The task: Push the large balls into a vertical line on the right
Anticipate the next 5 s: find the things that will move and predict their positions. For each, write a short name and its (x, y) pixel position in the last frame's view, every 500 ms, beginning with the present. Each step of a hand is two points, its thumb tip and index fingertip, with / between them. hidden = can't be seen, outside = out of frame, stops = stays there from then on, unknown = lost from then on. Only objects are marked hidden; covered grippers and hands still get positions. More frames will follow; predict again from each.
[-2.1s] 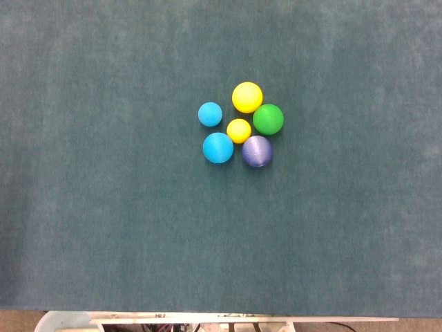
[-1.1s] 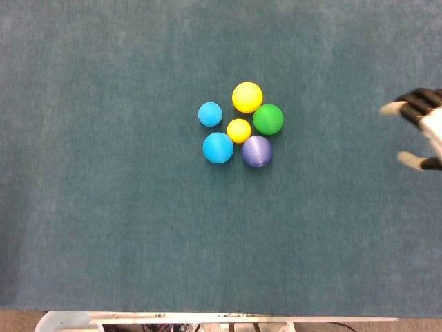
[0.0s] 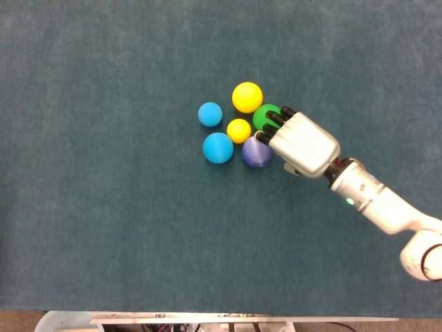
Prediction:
large purple ball: (257, 151) (257, 151) (257, 151) (258, 153) (259, 156) (279, 149) (330, 133) (341, 129) (338, 129) hidden (340, 127)
right robot hand: (285, 166)/(257, 137) (275, 164)/(249, 136) (271, 166)/(245, 140) (268, 168)/(244, 141) (268, 171)/(243, 142) (287, 165)/(265, 134) (337, 150)/(317, 116) (347, 145)/(326, 109) (347, 145)/(316, 100) (311, 140)/(284, 103) (292, 139)/(263, 106)

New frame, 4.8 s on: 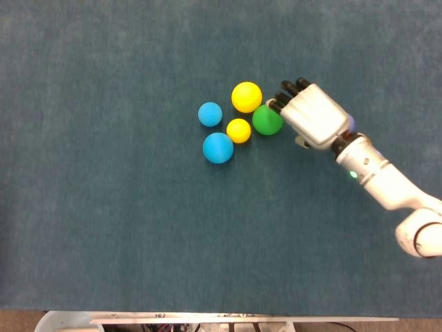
large green ball: (268, 120) (268, 120) (267, 118) (266, 118) (267, 118) (268, 119) (270, 120) (284, 110) (312, 98) (336, 92) (342, 95)
right robot hand: (297, 139)/(268, 105) (285, 140)/(258, 108) (282, 137)/(256, 107) (277, 135)/(253, 105) (276, 134)/(252, 104) (277, 135)/(254, 105) (279, 134)/(256, 105) (293, 126)/(271, 94) (319, 113)/(300, 80) (343, 108)/(326, 73) (348, 110)/(330, 75)

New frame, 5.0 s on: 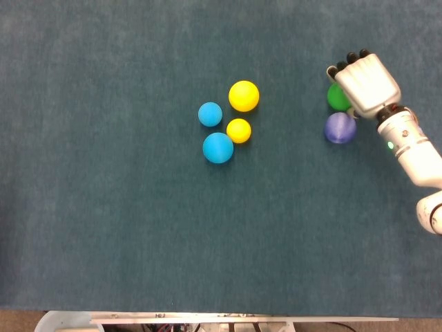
large yellow ball: (244, 96) (244, 96) (244, 96) (244, 96) (244, 96) (244, 96) (246, 98) (260, 100) (288, 116) (312, 138) (319, 149)
right robot hand: (349, 111)/(330, 75) (350, 110)/(331, 73) (347, 110)/(327, 69) (320, 108)/(295, 67) (284, 110)/(254, 70) (265, 111)/(233, 74) (259, 112)/(229, 78) (270, 114)/(244, 78) (299, 129)/(273, 95) (324, 150)/(297, 119) (334, 160)/(304, 129)

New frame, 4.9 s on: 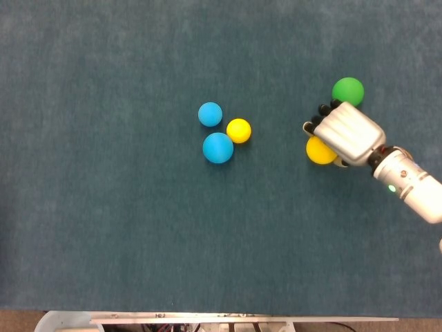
large yellow ball: (322, 149) (310, 152) (306, 152) (307, 151) (314, 153) (324, 154) (330, 153) (331, 151) (331, 149) hidden (332, 149)
right robot hand: (334, 160)/(306, 131) (333, 159)/(297, 123) (317, 165)/(275, 129) (314, 170)/(273, 137) (322, 171)/(287, 140) (331, 171)/(299, 142) (337, 170)/(304, 142) (339, 169)/(303, 139) (331, 165)/(292, 133) (297, 159)/(255, 127) (256, 160)/(212, 133)

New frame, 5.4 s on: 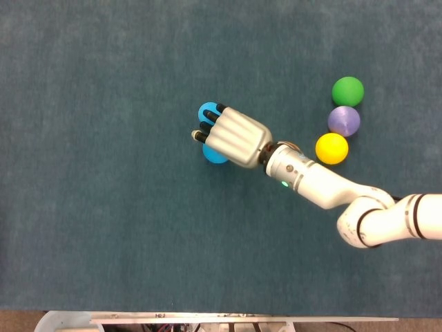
large blue ball: (218, 148) (219, 149) (232, 150) (266, 157) (299, 167) (312, 173) (316, 175) stops
small yellow ball: hidden (240, 130) (237, 129) (227, 132) (223, 134) stops
right robot hand: (233, 158)/(193, 135) (232, 162)/(194, 143) (244, 164)/(205, 144) (278, 171)/(240, 149) (311, 181)/(275, 158) (325, 187)/(285, 163) (331, 189)/(285, 163) (328, 187)/(282, 156) (342, 166)/(304, 125) (381, 146)/(361, 104) (401, 143)/(389, 103)
left robot hand: outside outside outside outside outside outside outside outside (19, 179)/(29, 152) (54, 164)/(68, 137) (98, 148)/(119, 118)

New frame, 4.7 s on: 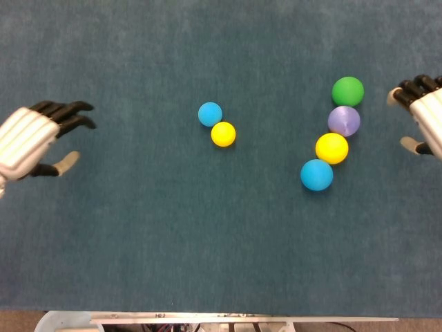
right robot hand: (402, 141)/(390, 102) (400, 144)/(388, 105) (354, 151)/(327, 112) (291, 156)/(255, 120) (254, 150)/(217, 122) (236, 150)/(202, 129) (230, 149)/(199, 132) (227, 148)/(197, 133) (227, 146)/(195, 130) (248, 137)/(217, 114) (260, 146)/(226, 119)
left robot hand: (77, 154)/(95, 127) (112, 144)/(136, 112) (110, 142)/(136, 107) (81, 150)/(103, 112) (65, 157)/(86, 117) (64, 159)/(85, 119) (65, 159)/(86, 119) (65, 160)/(86, 120) stops

